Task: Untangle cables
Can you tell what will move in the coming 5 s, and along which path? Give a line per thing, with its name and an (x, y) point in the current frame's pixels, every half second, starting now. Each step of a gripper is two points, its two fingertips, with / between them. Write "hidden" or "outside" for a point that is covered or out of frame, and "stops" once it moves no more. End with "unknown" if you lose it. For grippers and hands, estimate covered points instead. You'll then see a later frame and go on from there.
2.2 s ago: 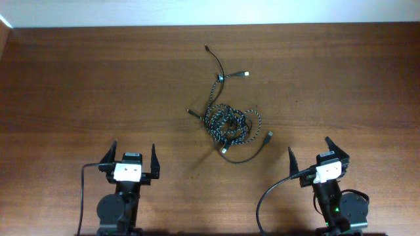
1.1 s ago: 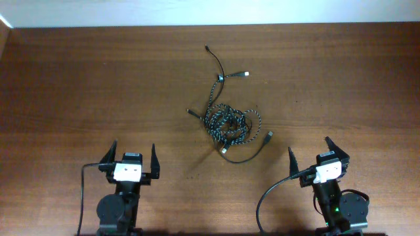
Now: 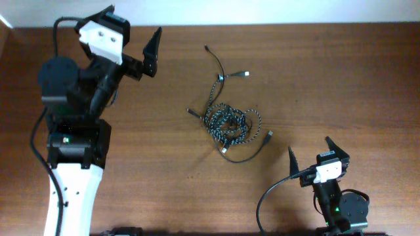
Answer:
black-and-white braided cable: (229, 121) (229, 121) (229, 121) (229, 121) (229, 123) (220, 123) (203, 120) (205, 121) (226, 118) (246, 124) (236, 143)
thin black cable: (222, 102) (222, 102) (222, 102) (222, 102) (222, 108) (214, 119) (198, 121) (200, 123) (222, 125) (238, 132) (220, 154)
black USB cable: (232, 138) (232, 138) (232, 138) (232, 138) (228, 137) (217, 135) (205, 133) (207, 133) (225, 128) (237, 134) (218, 155)
robot's left gripper: (115, 9)/(161, 30) (171, 78)/(200, 90) (214, 100)/(243, 119) (221, 113)/(231, 120) (227, 116)/(227, 116) (193, 80)/(193, 80) (193, 82)/(193, 82) (192, 85)/(192, 85) (160, 113)/(163, 113) (183, 106)/(217, 110) (226, 136)/(231, 142)
robot's right gripper: (291, 148)/(325, 139) (291, 148)/(325, 139) (291, 148)/(325, 139) (291, 148)/(325, 139) (291, 148)/(325, 139) (291, 148)/(325, 139) (286, 148)/(299, 147) (214, 139)/(221, 145) (256, 116)/(257, 116) (250, 134)/(250, 134) (247, 142)/(247, 141)

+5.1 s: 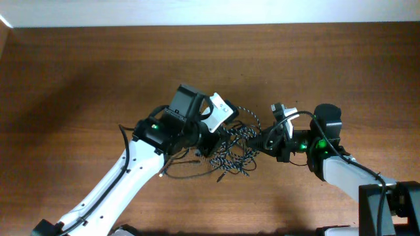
black-and-white braided cable: (234, 146) (115, 130) (199, 131) (199, 138) (196, 134) (193, 130) (199, 128) (203, 128) (168, 125) (195, 128) (207, 140)
thin black cable: (217, 158) (125, 164) (185, 144) (184, 147) (186, 147) (189, 147) (190, 143) (190, 141) (162, 146) (184, 142) (193, 154)
black USB cable: (214, 159) (122, 144) (199, 132) (201, 140) (199, 134) (198, 128) (202, 128) (207, 129) (186, 130) (200, 131) (203, 143)
robot's left gripper: (226, 135)/(227, 135) (96, 133)/(96, 133) (184, 118)/(184, 119) (191, 125)/(191, 126) (176, 105)/(177, 106) (183, 106)/(183, 106) (181, 104)/(181, 103) (199, 111)/(199, 111) (157, 115)/(157, 115) (192, 107)/(192, 107) (196, 120)/(196, 120)
robot's right gripper: (247, 142)/(247, 142) (263, 120)/(268, 119) (209, 156)/(209, 147) (217, 143)/(217, 136) (251, 64)/(260, 63) (193, 108)/(200, 113) (207, 132)/(213, 132) (217, 110)/(221, 113) (273, 102)/(273, 102) (227, 129)/(227, 122) (215, 121)/(217, 115)

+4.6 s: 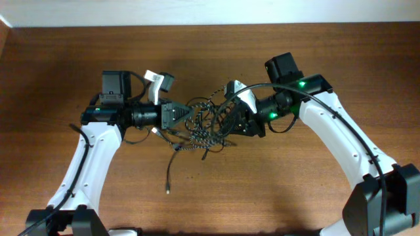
black-and-white braided cable: (204, 128) (207, 143) (206, 142) (203, 138) (193, 136) (182, 133) (200, 127) (217, 122) (233, 117) (240, 118) (231, 119)
thin black cable: (192, 141) (193, 157) (194, 158) (195, 157) (187, 147) (179, 137) (200, 135) (222, 133) (240, 130) (246, 126) (241, 126)
black USB cable: (205, 132) (203, 146) (203, 145) (201, 140) (194, 135) (188, 130) (204, 129) (220, 129) (236, 129) (248, 131) (241, 134)
robot's left gripper: (193, 111)/(193, 111) (196, 121)/(196, 121) (198, 122)/(198, 122) (198, 123)/(198, 123) (200, 114)/(200, 115) (155, 114)/(184, 109) (127, 143)/(148, 116) (133, 141)/(155, 117) (140, 134)/(169, 122) (209, 120)/(227, 127) (225, 113)/(225, 113)
robot's right gripper: (222, 131)/(223, 124) (213, 125)/(214, 119) (219, 121)/(222, 110) (202, 112)/(206, 98) (218, 121)/(231, 88) (267, 85)/(277, 79) (223, 118)/(238, 118) (223, 92)/(223, 92) (242, 97)/(242, 97) (247, 95)/(247, 95) (244, 99)/(244, 99)

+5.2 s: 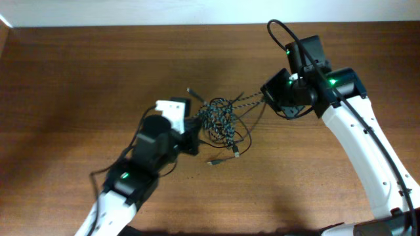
black-and-white braided cable: (220, 120) (235, 120) (253, 110) (214, 120) (202, 127) (209, 134) (211, 137) (199, 130) (190, 116) (218, 109) (241, 110)
thin black cable: (234, 128) (251, 124) (269, 117) (254, 132) (249, 142) (245, 157) (243, 163) (239, 155) (235, 145) (233, 134) (231, 129)
black USB cable: (228, 136) (226, 132) (236, 118) (211, 122) (207, 127) (212, 138) (213, 142) (206, 138) (193, 122) (225, 119) (258, 127)
robot's left gripper: (196, 122)/(196, 122) (182, 113)/(182, 113) (217, 123)/(217, 123) (162, 111)/(162, 111) (174, 141)/(193, 125) (194, 120)/(195, 120) (197, 124)/(197, 124) (187, 115)/(188, 115) (183, 105)/(183, 79) (161, 163)/(171, 134) (139, 105)/(166, 107)
robot's right gripper: (271, 99)/(271, 99) (246, 102)/(268, 109) (280, 102)/(280, 103) (269, 102)/(282, 106) (219, 116)/(236, 107) (214, 118)/(230, 112) (209, 118)/(209, 118) (240, 105)/(248, 108) (203, 111)/(220, 118) (257, 85)/(258, 85) (260, 96)/(260, 96)

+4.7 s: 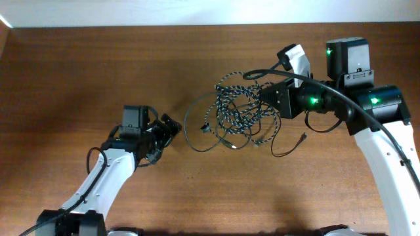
black-and-white braided cable: (241, 109) (240, 111) (235, 114) (243, 110) (260, 101) (251, 102) (227, 116) (207, 79) (192, 93) (177, 107) (167, 117)
thin black cable: (231, 128) (230, 130) (231, 132) (233, 131) (237, 127) (229, 137) (218, 164) (221, 128) (213, 125) (204, 121) (199, 118)
black USB cable: (258, 127) (257, 128) (254, 130) (259, 132) (269, 133) (266, 134) (236, 131) (221, 102) (211, 109) (201, 117) (194, 123)
robot's left gripper: (163, 148)/(180, 126) (152, 95)/(151, 77) (209, 102)/(205, 83) (197, 65)/(197, 65) (193, 92)/(198, 104) (194, 104)/(211, 114) (210, 104)/(215, 119) (192, 81)/(192, 81) (191, 85)/(192, 85) (181, 103)/(182, 102) (158, 115)/(159, 114)
robot's right gripper: (260, 94)/(260, 94) (259, 96)/(260, 96) (245, 101)/(245, 101) (259, 94)/(259, 94) (290, 85)/(290, 85) (265, 90)/(266, 90) (246, 100)/(246, 100) (238, 108)/(250, 102) (194, 109)/(203, 104) (208, 89)/(208, 89) (348, 76)/(352, 79)

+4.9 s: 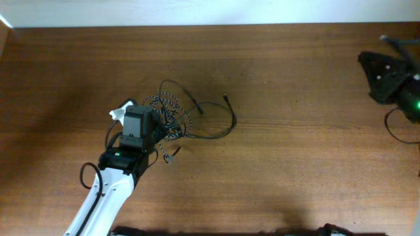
black-and-white braided cable: (165, 119) (178, 111) (192, 103) (205, 96) (207, 98) (176, 117) (190, 113) (198, 119) (199, 119) (196, 124) (193, 131)
thin black cable: (197, 118) (207, 116) (218, 115) (228, 113) (227, 98) (305, 105) (262, 123) (262, 123) (261, 124) (269, 128) (283, 134)
black USB cable: (192, 123) (201, 120) (211, 116) (220, 113) (221, 115) (199, 125) (206, 123) (211, 125) (213, 123) (212, 123) (209, 125)
robot's left gripper: (153, 123)/(154, 123) (194, 91)/(195, 90) (193, 96)/(194, 95) (193, 96)/(194, 96) (193, 101)/(194, 101) (159, 125)/(160, 124) (177, 111)/(178, 111) (185, 116)/(187, 116) (187, 115)/(188, 115) (185, 123)/(186, 123) (185, 123)/(185, 123)
robot's right gripper: (360, 57)/(361, 57) (222, 93)/(231, 97) (248, 78)/(260, 81) (218, 97)/(225, 93) (244, 63)/(244, 63) outside (244, 85)/(261, 101) (207, 103)/(216, 108) (200, 100)/(200, 100) (268, 46)/(268, 46) (290, 62)/(290, 62)

